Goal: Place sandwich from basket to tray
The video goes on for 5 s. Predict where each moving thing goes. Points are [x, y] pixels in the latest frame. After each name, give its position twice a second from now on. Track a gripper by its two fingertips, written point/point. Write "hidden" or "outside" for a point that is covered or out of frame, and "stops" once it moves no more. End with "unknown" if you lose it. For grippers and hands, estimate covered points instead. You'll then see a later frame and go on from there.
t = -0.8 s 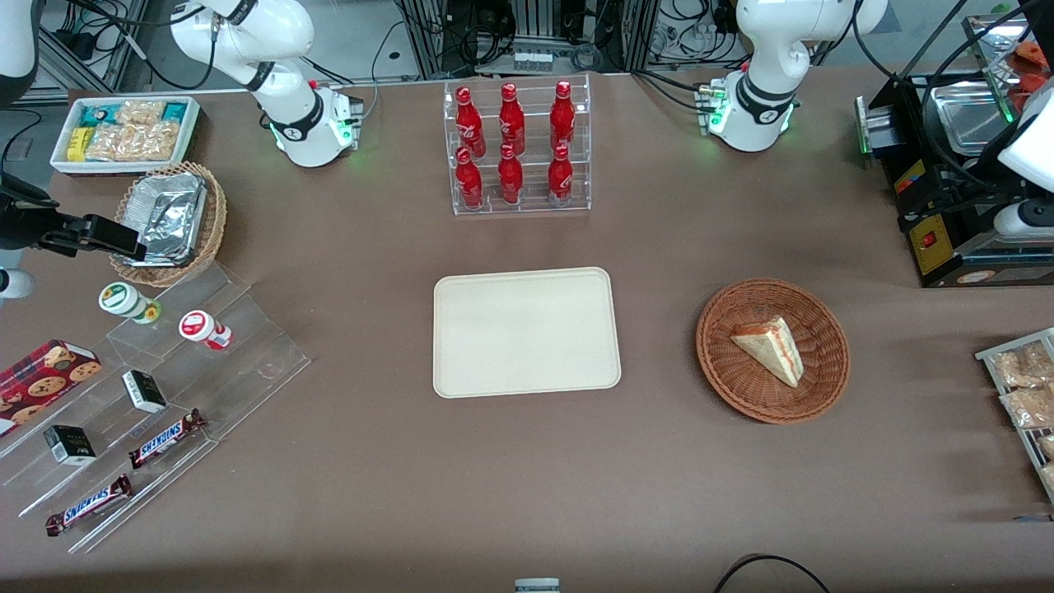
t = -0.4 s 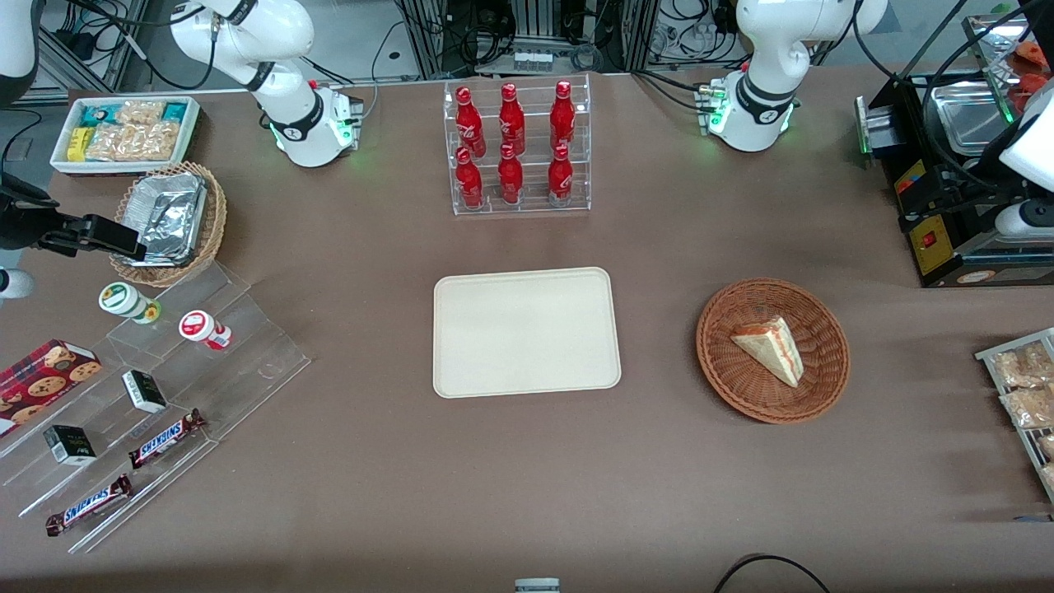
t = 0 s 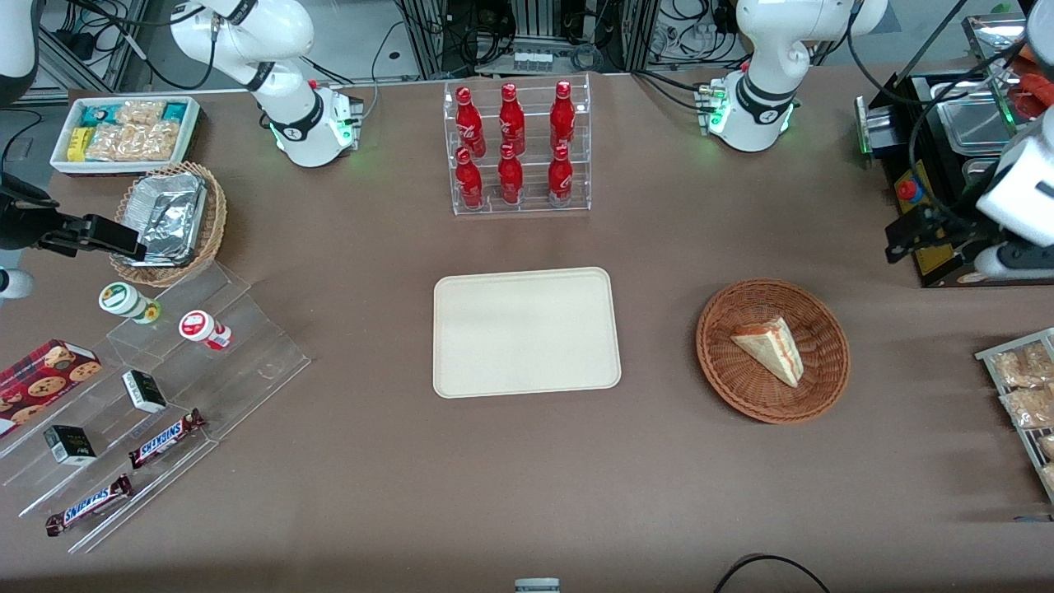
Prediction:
triangular sandwich: [771, 348] [771, 348] [771, 348] [771, 348] [771, 348] [771, 348] [771, 349] [770, 353] [770, 352] [739, 339] [666, 327]
gripper: [891, 258]/[961, 257] [839, 299]/[899, 295] [804, 316]/[855, 304] [788, 326]/[827, 303] [778, 338]/[810, 310] [768, 340]/[798, 312] [764, 343]/[792, 316] [764, 346]/[778, 332] [766, 346]/[773, 340] [739, 325]/[746, 321] [659, 308]/[666, 306]

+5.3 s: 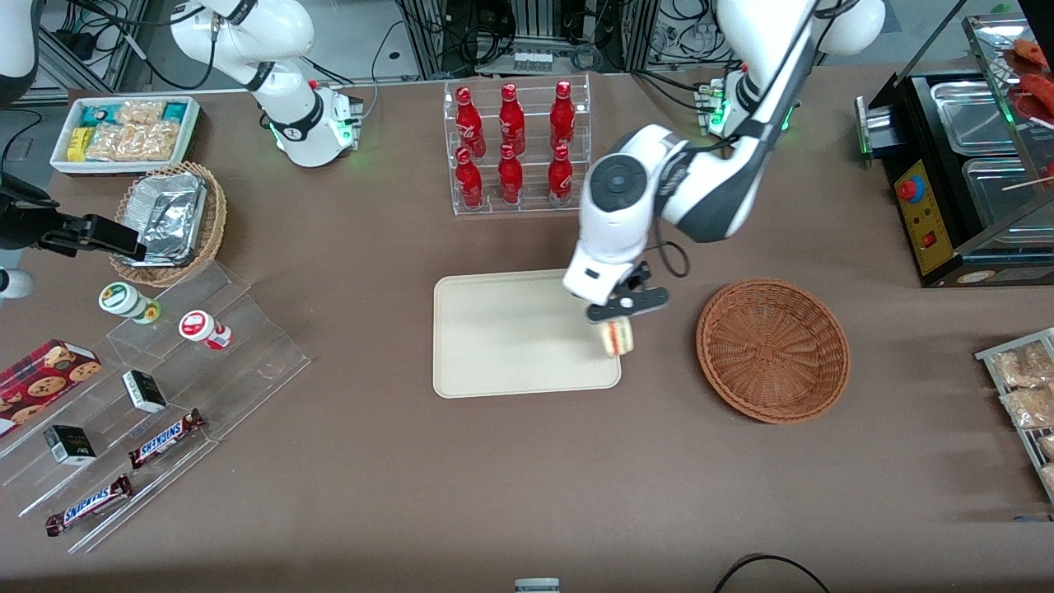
triangular sandwich: [613, 321] [569, 316] [539, 315] stops
gripper: [604, 301]/[612, 299] [559, 297]/[566, 295] [535, 299]/[543, 299] [530, 300]/[537, 299] [529, 302]/[537, 302] [503, 301]/[542, 299] [552, 294]/[604, 283] [665, 280]/[723, 267] [795, 255]/[857, 248] [857, 229]/[921, 224] [875, 221]/[942, 215]

